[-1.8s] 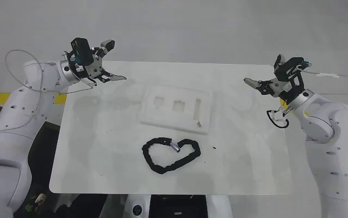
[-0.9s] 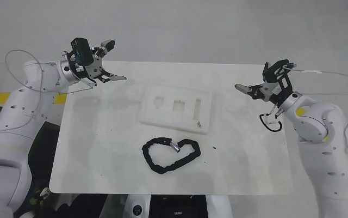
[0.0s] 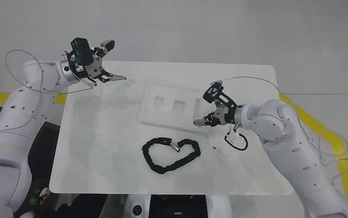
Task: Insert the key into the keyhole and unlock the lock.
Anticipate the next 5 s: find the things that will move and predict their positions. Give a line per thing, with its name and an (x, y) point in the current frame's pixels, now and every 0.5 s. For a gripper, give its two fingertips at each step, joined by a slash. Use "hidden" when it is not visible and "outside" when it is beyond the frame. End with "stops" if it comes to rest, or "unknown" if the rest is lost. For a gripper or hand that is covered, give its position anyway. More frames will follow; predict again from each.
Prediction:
small metal key: hidden hidden (199, 125) (199, 125) (199, 125) (199, 124) (202, 122) (203, 121) (209, 117) (222, 108) (228, 104)
robot's left gripper: (113, 40)/(126, 79) (113, 40)/(126, 79) (113, 40)/(126, 79) (113, 40)/(126, 79) (113, 40)/(126, 79) (113, 40)/(126, 79) (113, 40)/(126, 79) (113, 40)/(126, 79) (113, 40)/(126, 79) (113, 40)/(126, 79) (122, 44)/(132, 84)
robot's right gripper: (193, 124)/(212, 103) (191, 127)/(209, 105) (188, 130)/(209, 112) (183, 134)/(206, 118) (190, 130)/(204, 122) (194, 126)/(201, 122) (200, 121)/(201, 121) (204, 119)/(205, 119) (205, 120)/(205, 120) (229, 108)/(230, 108) (232, 107)/(232, 106)

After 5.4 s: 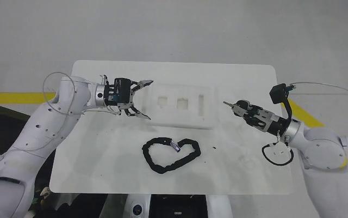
small metal key: (228, 104) (228, 104) (228, 104) (228, 104) (228, 104) (228, 104) (228, 104) (228, 104) (210, 118) (192, 131) (188, 130)
robot's left gripper: (152, 80)/(150, 120) (173, 114)/(159, 150) (177, 121)/(160, 154) (177, 121)/(160, 154) (181, 134)/(161, 163) (183, 132)/(165, 158) (180, 140)/(174, 150) (179, 141)/(178, 142) (181, 132)/(180, 133) (180, 126)/(180, 127) (178, 127)/(178, 128)
robot's right gripper: (232, 107)/(232, 106) (232, 107)/(232, 106) (232, 107)/(232, 106) (232, 107)/(232, 106) (232, 107)/(232, 106) (232, 107)/(232, 106) (232, 107)/(232, 106) (232, 107)/(232, 106) (204, 126)/(205, 125) (192, 132)/(193, 132) (190, 131)/(191, 131)

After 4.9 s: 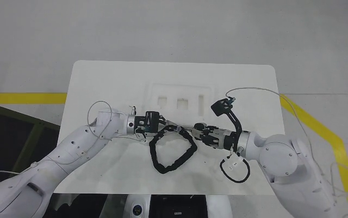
small metal key: (189, 130) (185, 131) (184, 129) (183, 129) (182, 129) (180, 129) (179, 128) (178, 128) hidden hidden (183, 130)
robot's right gripper: (190, 131)/(191, 131) (187, 132)/(187, 132) (185, 130)/(185, 130) (185, 129)/(186, 129) (182, 129)/(183, 129) (181, 127)/(182, 127) (181, 127)/(181, 127) (179, 128)/(179, 127) (172, 131)/(191, 127) (184, 132)/(191, 130) (187, 129)/(187, 129)

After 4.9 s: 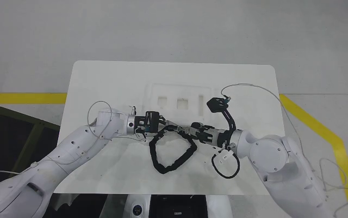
small metal key: (183, 130) (183, 130) (182, 130) (182, 130) (180, 124) (179, 123) (180, 124) (180, 124) (179, 125) (175, 120) (167, 107)
black chain lock: (172, 149) (172, 149) (171, 149) (170, 149) (169, 146) (169, 146) (167, 146) (166, 146) (167, 146) (168, 143) (164, 138)
robot's left gripper: (178, 127)/(178, 128) (178, 127)/(178, 128) (178, 127)/(178, 129) (176, 129)/(176, 130) (174, 124)/(174, 125) (173, 124)/(173, 125) (174, 125)/(173, 126) (174, 126)/(174, 127) (173, 125)/(173, 126) (173, 125)/(173, 126) (158, 108)/(158, 109)
robot's right gripper: (188, 129)/(188, 129) (183, 130)/(183, 130) (179, 130)/(193, 125) (189, 150)/(199, 119) (190, 150)/(200, 114) (189, 146)/(193, 105) (181, 144)/(183, 106) (179, 126)/(180, 118) (175, 128)/(176, 127) (176, 125)/(176, 124) (182, 137)/(199, 106)

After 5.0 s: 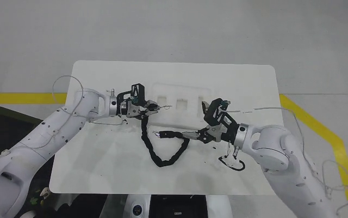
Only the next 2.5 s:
robot's left gripper: (158, 108)/(158, 109) (159, 97)/(161, 115) (146, 67)/(150, 105) (125, 48)/(133, 86) (121, 44)/(131, 82) (121, 44)/(131, 82)
robot's right gripper: (182, 137)/(199, 106) (194, 125)/(213, 96) (212, 94)/(235, 69) (222, 76)/(249, 48) (228, 70)/(256, 43) (228, 70)/(256, 43)

